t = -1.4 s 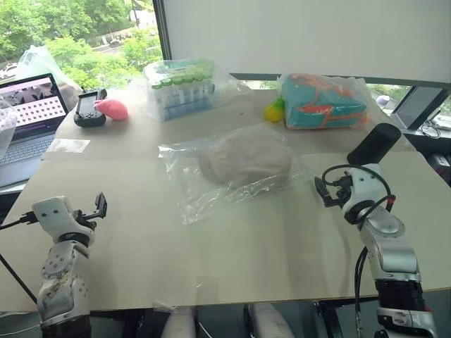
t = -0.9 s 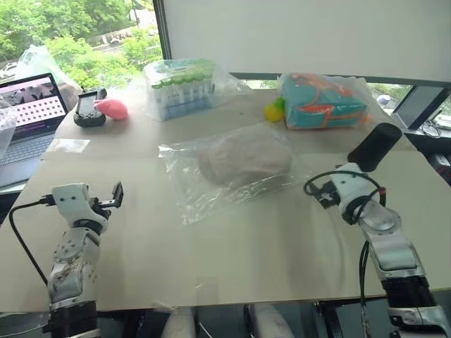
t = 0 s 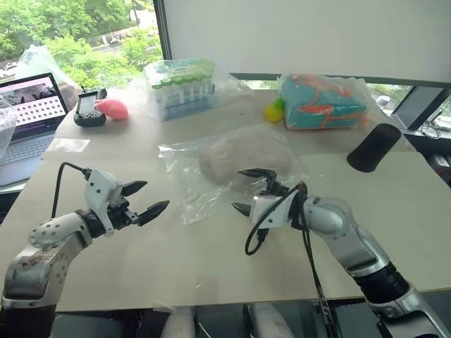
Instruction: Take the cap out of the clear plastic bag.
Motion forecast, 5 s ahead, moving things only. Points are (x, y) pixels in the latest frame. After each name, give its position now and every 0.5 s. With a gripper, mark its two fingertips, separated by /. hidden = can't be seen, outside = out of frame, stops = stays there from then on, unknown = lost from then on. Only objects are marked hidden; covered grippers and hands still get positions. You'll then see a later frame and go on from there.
beige cap: (247, 160) (247, 160) (247, 160) (247, 160) (249, 159) (251, 160) (249, 169) (246, 180) stops
clear plastic bag: (231, 170) (231, 170) (231, 170) (234, 169) (236, 169) (239, 171) (239, 187) (237, 204) (236, 211) stops
left gripper: (170, 201)/(148, 182) (170, 189)/(156, 167) (169, 177)/(165, 152) (184, 175)/(185, 147) (187, 169)/(187, 160) (201, 180)/(200, 177) (215, 213)/(214, 210) (219, 246)/(219, 243) (224, 251)/(224, 243) (229, 238)/(227, 220) (231, 234)/(230, 213)
right gripper: (231, 204)/(237, 171) (230, 203)/(242, 175) (228, 203)/(247, 179) (229, 201)/(251, 179) (230, 201)/(252, 179) (243, 194)/(264, 171) (254, 183)/(277, 162) (264, 177)/(288, 157) (269, 174)/(295, 155) (273, 172)/(300, 154) (280, 171)/(308, 153)

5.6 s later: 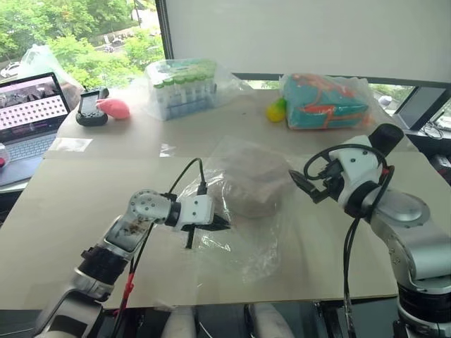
beige cap: (249, 182) (252, 180) (256, 168) (257, 166) stops
clear plastic bag: (240, 207) (245, 198) (254, 179) (254, 176) (254, 176) (256, 181) stops
left gripper: (230, 227)/(230, 225) (255, 209)/(255, 206) (271, 167)/(270, 163) (280, 145)/(279, 142) (288, 130)/(287, 127) (255, 168)/(254, 165) (225, 182)/(224, 180) (208, 187)/(193, 172) (225, 228)/(219, 197) (235, 215)/(230, 190) (233, 204)/(232, 201)
right gripper: (288, 170)/(318, 153) (276, 148)/(306, 138) (247, 204)/(266, 181) (252, 206)/(271, 182) (261, 204)/(277, 179) (259, 201)/(275, 175) (261, 199)/(284, 175) (293, 184)/(321, 175) (288, 189)/(316, 180) (288, 187)/(317, 177) (268, 219)/(286, 196)

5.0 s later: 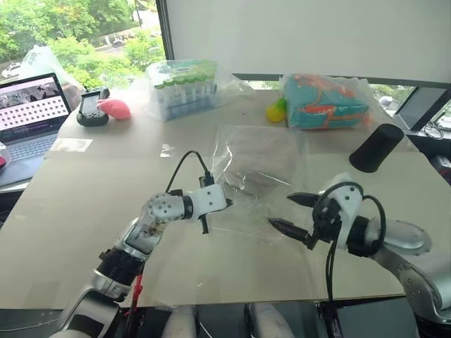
beige cap: (258, 163) (258, 163) (258, 163) (258, 163) (261, 163) (263, 163) (265, 162) (263, 156) (259, 151) (250, 139) (238, 135)
clear plastic bag: (256, 184) (257, 182) (256, 181) (256, 183) (259, 183) (259, 183) (262, 182) (261, 173) (259, 164) (252, 139) (244, 132)
left gripper: (233, 204)/(232, 201) (239, 181)/(237, 178) (245, 171)/(244, 168) (249, 213)/(247, 191) (249, 217)/(242, 192) (245, 201)/(243, 191) (249, 190)/(247, 187) (249, 156)/(247, 154) (254, 131)/(252, 128) (246, 83)/(243, 79) (240, 70)/(237, 66)
right gripper: (268, 219)/(286, 196) (254, 234)/(270, 205) (245, 219)/(264, 192) (260, 221)/(280, 196) (262, 220)/(283, 195) (261, 219)/(283, 194) (261, 217)/(283, 192) (258, 215)/(279, 191) (251, 208)/(273, 184) (243, 203)/(267, 178) (240, 196)/(264, 172)

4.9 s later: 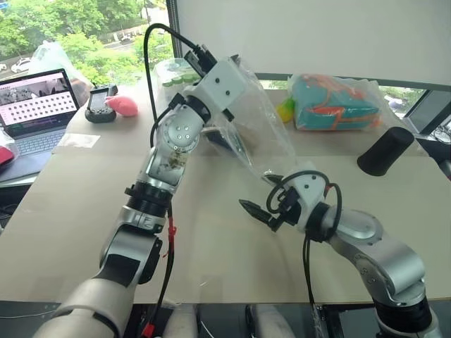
beige cap: (241, 133) (226, 144) (221, 149) (217, 151) (211, 146) (209, 144) (210, 145) (218, 153) (232, 168) (247, 184) (254, 192)
clear plastic bag: (247, 126) (232, 158) (228, 162) (225, 163) (216, 157) (215, 152) (214, 152) (219, 158) (230, 169) (241, 180) (248, 191)
left gripper: (240, 58)/(237, 55) (238, 114)/(235, 111) (234, 124)/(231, 121) (237, 132)/(234, 129) (237, 118)/(235, 115) (214, 111)/(211, 109) (218, 112)/(215, 110) (223, 120)/(220, 118) (224, 133)/(222, 131) (225, 146)/(223, 144) (230, 151)/(228, 149)
right gripper: (238, 200)/(262, 176) (247, 179)/(271, 156) (230, 165)/(255, 152) (222, 158)/(245, 153) (210, 168)/(225, 151) (197, 151)/(215, 135) (202, 149)/(210, 142) (216, 155)/(220, 151) (241, 166)/(244, 163) (266, 178)/(268, 175) (264, 184)/(265, 181)

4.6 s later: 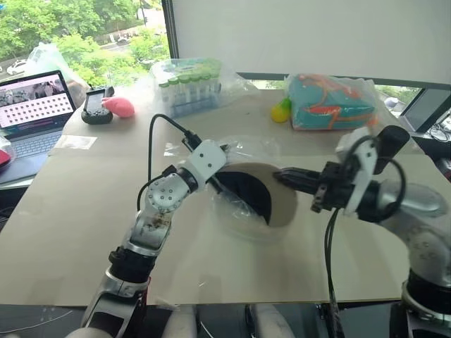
beige cap: (254, 187) (254, 194) (254, 200) (265, 201) (283, 201) (291, 186) (295, 175) (296, 173) (297, 171) (302, 172) (306, 172)
clear plastic bag: (246, 184) (249, 193) (252, 201) (264, 202) (283, 201) (291, 187) (295, 177) (296, 177) (296, 177) stops
left gripper: (229, 147)/(227, 145) (230, 152)/(228, 149) (231, 157)/(229, 154) (247, 156)/(245, 153) (269, 156)/(267, 153) (273, 153)/(271, 150) (274, 150)/(272, 147) (275, 150)/(273, 147) (274, 149)/(272, 147) (271, 143)/(269, 140) (268, 137)/(266, 134)
right gripper: (273, 176)/(275, 173) (261, 186)/(263, 183) (250, 196)/(251, 193) (244, 198)/(250, 188) (254, 211)/(271, 184) (276, 204)/(290, 180) (283, 194)/(296, 174) (286, 184)/(293, 174) (293, 179)/(296, 174) (303, 172)/(305, 168) (312, 165)/(314, 162)

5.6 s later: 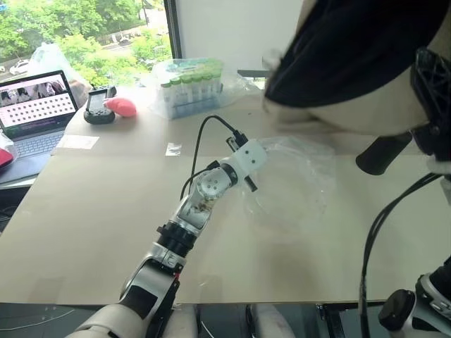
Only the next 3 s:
beige cap: (359, 56) (309, 106) (277, 169) (284, 174) stops
clear plastic bag: (289, 183) (272, 191) (260, 198) (255, 201) (253, 205) stops
left gripper: (266, 149)/(264, 146) (249, 168)/(248, 165) (233, 184)/(232, 181) (227, 191)/(223, 183) (235, 215)/(224, 188) (192, 190)/(171, 175) (130, 170)/(97, 175)
right gripper: (416, 60)/(421, 51) (320, 132)/(323, 127) (280, 184)/(282, 179) (282, 196)/(285, 188) (279, 212)/(287, 192) (296, 187)/(322, 171) (337, 156)/(366, 153)

